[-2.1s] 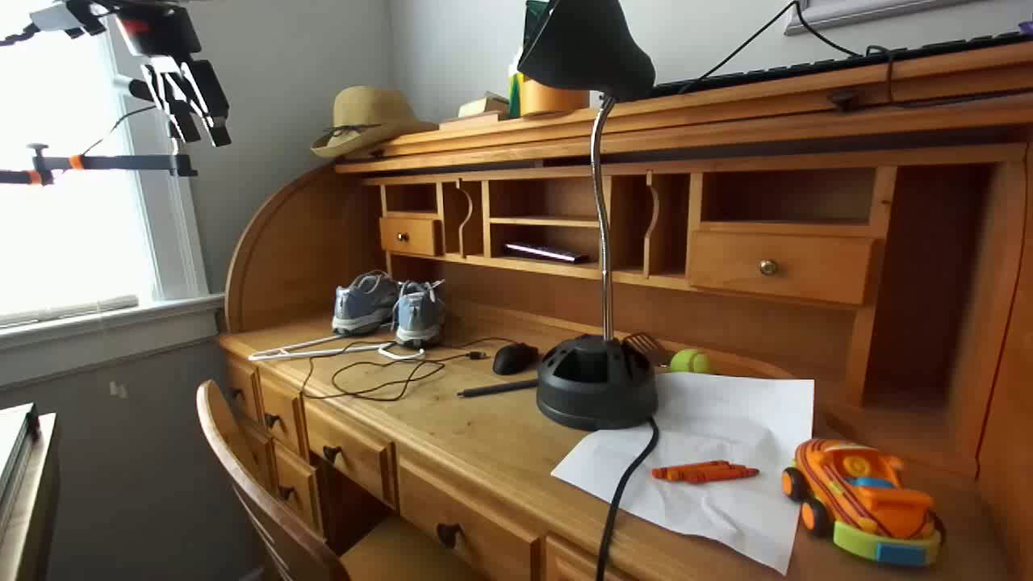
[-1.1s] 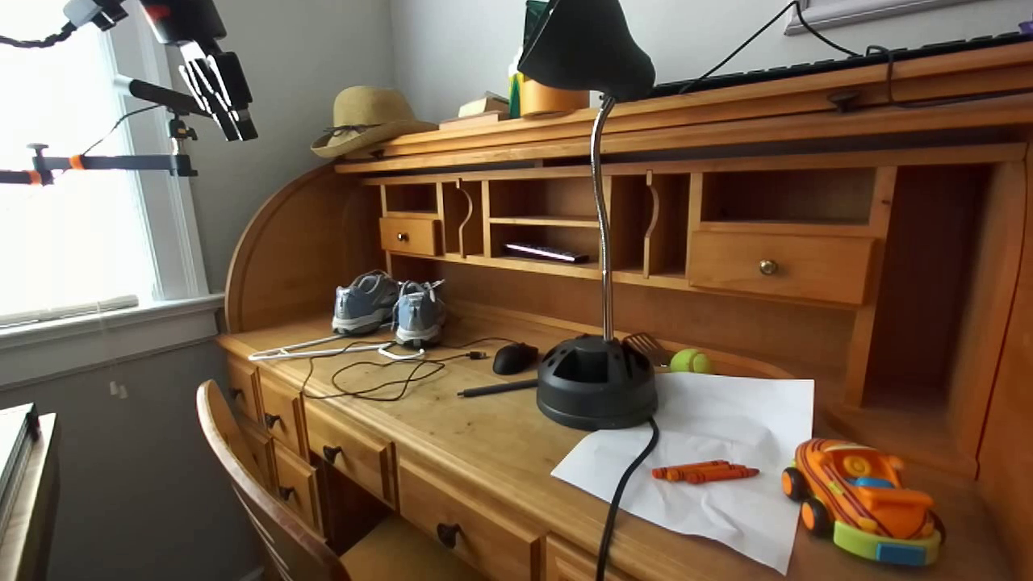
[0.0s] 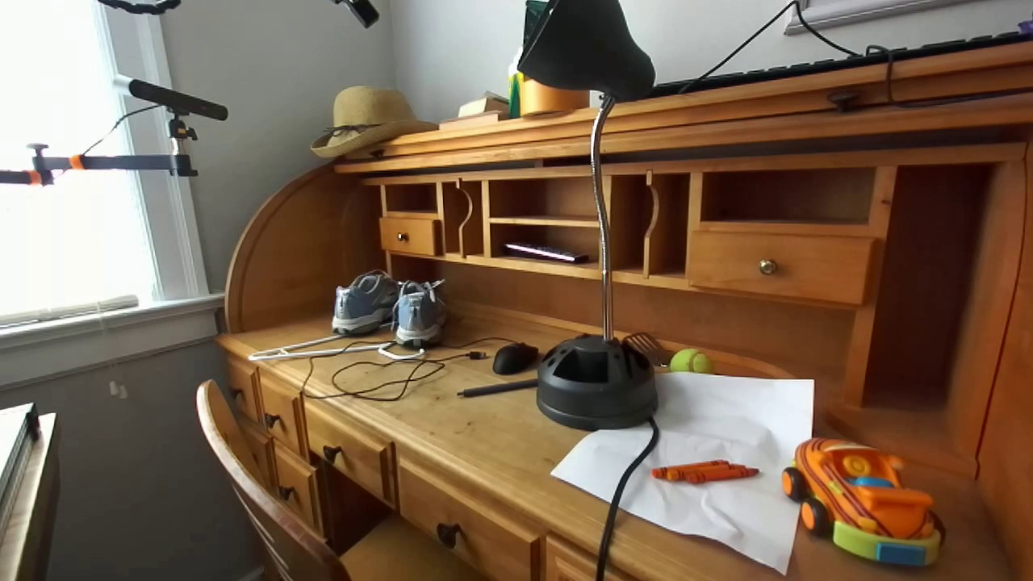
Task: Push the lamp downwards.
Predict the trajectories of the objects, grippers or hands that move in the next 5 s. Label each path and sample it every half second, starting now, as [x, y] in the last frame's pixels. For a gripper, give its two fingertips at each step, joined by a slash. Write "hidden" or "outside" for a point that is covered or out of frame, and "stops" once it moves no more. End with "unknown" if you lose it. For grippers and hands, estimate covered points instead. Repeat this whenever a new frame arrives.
gripper: [375, 21]/[375, 21] outside outside outside outside outside outside outside outside outside outside

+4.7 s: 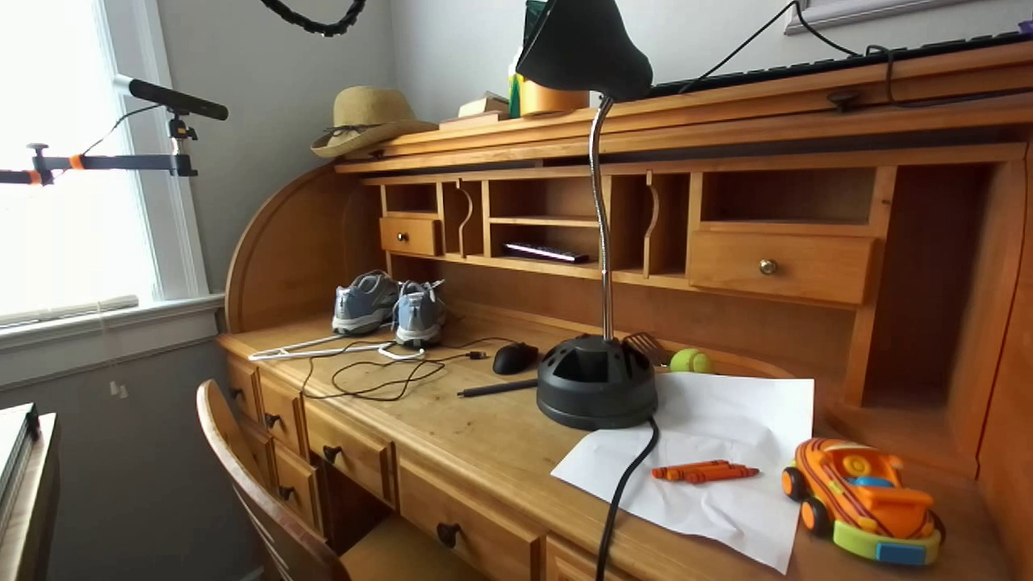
black gooseneck desk lamp: [592, 221] [589, 221] [586, 221] [586, 222] [589, 224] [586, 234] [582, 244] [577, 253] [568, 260] stops
gripper: outside outside outside outside outside [519, 24]/[519, 24] [510, 48]/[510, 48] [464, 103]/[464, 103] [446, 128]/[445, 128] [441, 137]/[441, 137] [440, 139]/[440, 139]

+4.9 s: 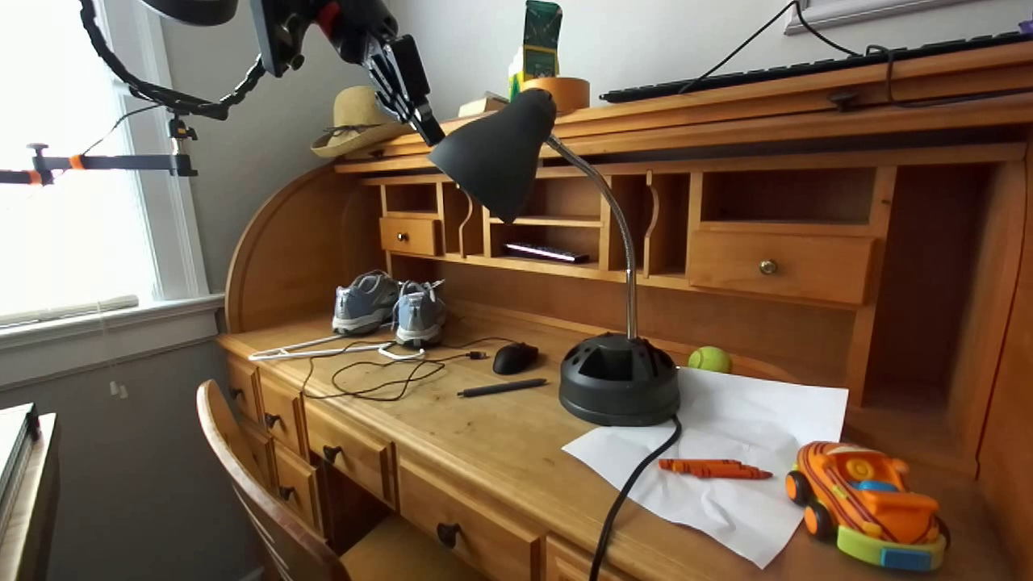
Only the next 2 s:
gripper: [439, 141]/[439, 141] [448, 83]/[448, 83] outside/[391, 22] outside outside

